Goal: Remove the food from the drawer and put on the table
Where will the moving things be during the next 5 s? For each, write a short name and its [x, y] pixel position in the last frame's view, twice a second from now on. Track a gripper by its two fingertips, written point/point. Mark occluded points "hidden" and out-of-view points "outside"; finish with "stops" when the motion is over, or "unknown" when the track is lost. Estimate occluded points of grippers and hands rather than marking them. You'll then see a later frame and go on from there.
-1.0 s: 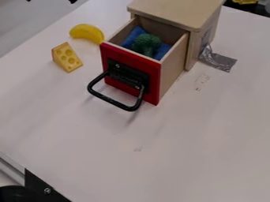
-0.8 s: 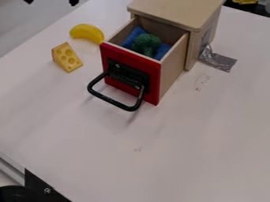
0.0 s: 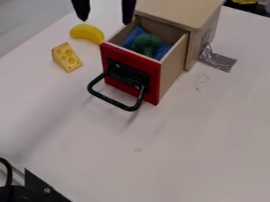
green toy broccoli: [146, 45] [146, 45] [146, 45] [146, 45] [146, 45] [146, 45] [146, 45] [143, 44] [140, 44] [135, 44] [130, 38]
red-fronted wooden drawer: [142, 62] [142, 62] [142, 62] [142, 62] [142, 62] [142, 62] [142, 62] [142, 62] [139, 62] [133, 62] [133, 62]
blue cloth: [145, 45] [145, 45] [145, 45] [145, 45] [145, 45] [145, 45] [145, 46] [144, 46] [141, 46] [136, 47] [135, 46]
black robot gripper: [84, 21]/[127, 24] [97, 23]/[136, 26] [108, 23]/[144, 25] [118, 27]/[152, 29] [127, 34]/[160, 37] [128, 41]/[160, 44] [128, 48]/[159, 50] [126, 45]/[156, 48] [125, 46]/[153, 49] [120, 45]/[149, 48] [114, 37]/[146, 39]

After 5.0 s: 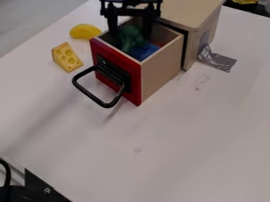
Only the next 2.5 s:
green toy broccoli: [130, 38] [136, 17] [141, 37] [140, 70] [116, 113] [92, 149]
black robot gripper: [114, 37]/[146, 39] [117, 16]/[153, 16] [120, 34]/[160, 37] [118, 64]/[159, 72] [94, 106]/[134, 121] [72, 139]/[109, 161]

